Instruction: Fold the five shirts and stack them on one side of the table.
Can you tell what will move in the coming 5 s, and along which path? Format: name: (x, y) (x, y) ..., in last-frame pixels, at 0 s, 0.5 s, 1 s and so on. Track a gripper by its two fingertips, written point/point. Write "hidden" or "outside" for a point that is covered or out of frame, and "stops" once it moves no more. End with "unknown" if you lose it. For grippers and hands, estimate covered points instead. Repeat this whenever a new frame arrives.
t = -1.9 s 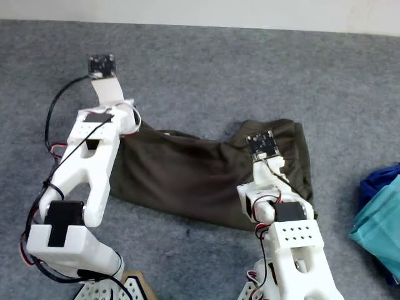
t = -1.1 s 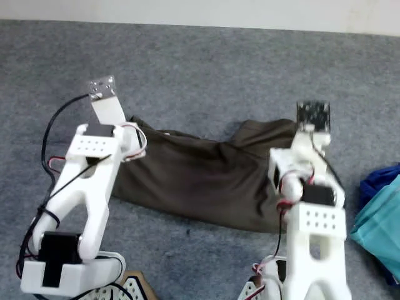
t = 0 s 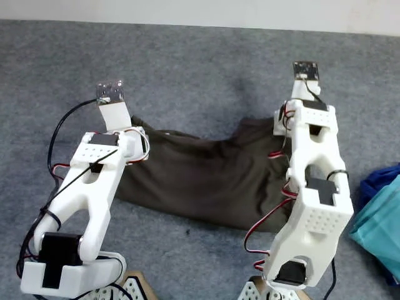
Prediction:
right gripper: (299, 138)/(289, 138) (303, 137)/(292, 137) (302, 139)/(294, 139) (301, 140)/(295, 140) (302, 140)/(297, 140) (306, 137)/(300, 136) (310, 133)/(303, 133) (308, 134)/(298, 133) (305, 133)/(298, 133) (303, 134)/(299, 134) (301, 138)/(297, 138)

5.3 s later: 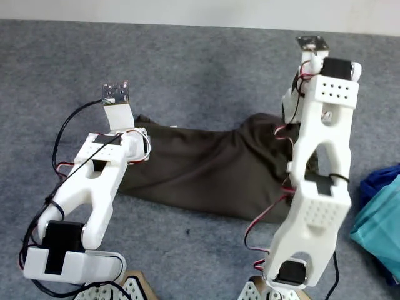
dark olive shirt: (222, 167) (217, 171) (211, 173) stops
right gripper: (300, 141)/(296, 141) (293, 166)/(288, 167) (289, 191)/(283, 192) (296, 163)/(284, 165) (286, 145)/(276, 145) (273, 146)/(264, 147) (260, 162)/(251, 163) (255, 185)/(248, 187) (264, 165)/(253, 166) (260, 168)/(252, 169) (257, 173)/(251, 174)

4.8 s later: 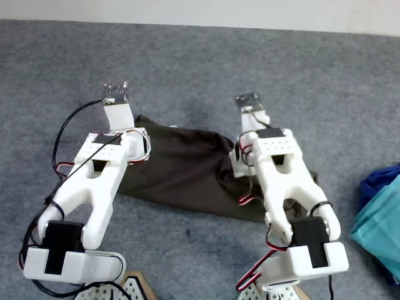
dark olive shirt: (209, 174) (209, 174) (209, 174) (209, 174) (210, 174) (214, 174) (235, 176) (248, 177) (254, 178) (261, 179) (265, 182)
left gripper: (128, 148)/(134, 146) (123, 147)/(131, 145) (94, 150)/(126, 145) (106, 156)/(128, 153) (118, 162)/(129, 162) (134, 166)/(138, 167) (183, 172)/(187, 175) (217, 174)/(220, 177) (249, 177)/(252, 180) (280, 179)/(284, 183) (298, 190)/(301, 193)
right gripper: (256, 175)/(249, 176) (260, 169)/(253, 171) (262, 197)/(256, 199) (262, 197)/(256, 199) (262, 198)/(256, 200) (262, 198)/(256, 200) (267, 197)/(260, 198) (287, 194)/(281, 194) (322, 194)/(316, 192) (356, 194)/(351, 190) (369, 206)/(365, 202)

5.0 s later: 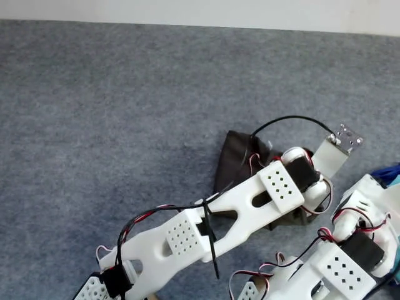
left gripper: (298, 190)/(301, 193) (301, 190)/(309, 198) (273, 138)/(303, 156) (237, 142)/(258, 154) (202, 146)/(214, 151) (181, 150)/(187, 151) (181, 153)/(187, 154) stops
right gripper: (369, 206)/(365, 202) (365, 208)/(361, 203) (334, 199)/(329, 197) (309, 195)/(303, 193) (284, 190)/(278, 190) (275, 186)/(267, 187) (288, 185)/(279, 185) (306, 172)/(291, 170) (279, 185)/(269, 185) (295, 190)/(287, 190) (298, 186)/(287, 186)

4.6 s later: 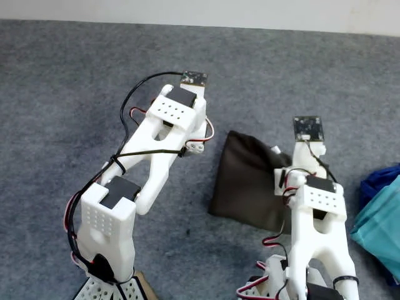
dark olive shirt: (266, 186) (266, 186) (266, 186) (266, 186) (269, 184) (274, 182) (277, 183) (274, 187) (273, 182) stops
right gripper: (301, 190)/(293, 190) (297, 185)/(286, 186) (294, 180)/(279, 181) (285, 196)/(272, 197) (306, 182)/(299, 181) (327, 165)/(322, 163) (337, 170)/(332, 168) (335, 194)/(327, 191) (337, 192)/(323, 187) (328, 200)/(316, 197) (322, 202)/(312, 199)

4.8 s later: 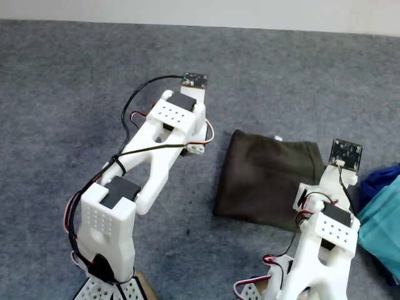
dark olive shirt: (273, 182) (275, 180) (277, 178) (279, 176) (351, 167) (389, 179) (395, 195) (395, 202) (396, 206) stops
left gripper: (182, 154)/(188, 155) (183, 151)/(189, 153) (184, 149)/(190, 150) (186, 147)/(191, 148) (186, 147)/(191, 148) (186, 147)/(191, 148) (186, 147)/(191, 148) (186, 147)/(191, 148) (186, 147)/(191, 148) (148, 140)/(154, 140) (86, 128)/(92, 127)
right gripper: (322, 204)/(311, 201) (323, 198)/(314, 195) (323, 192)/(316, 190) (324, 186)/(319, 184) (377, 180)/(374, 177) outside outside outside outside outside outside

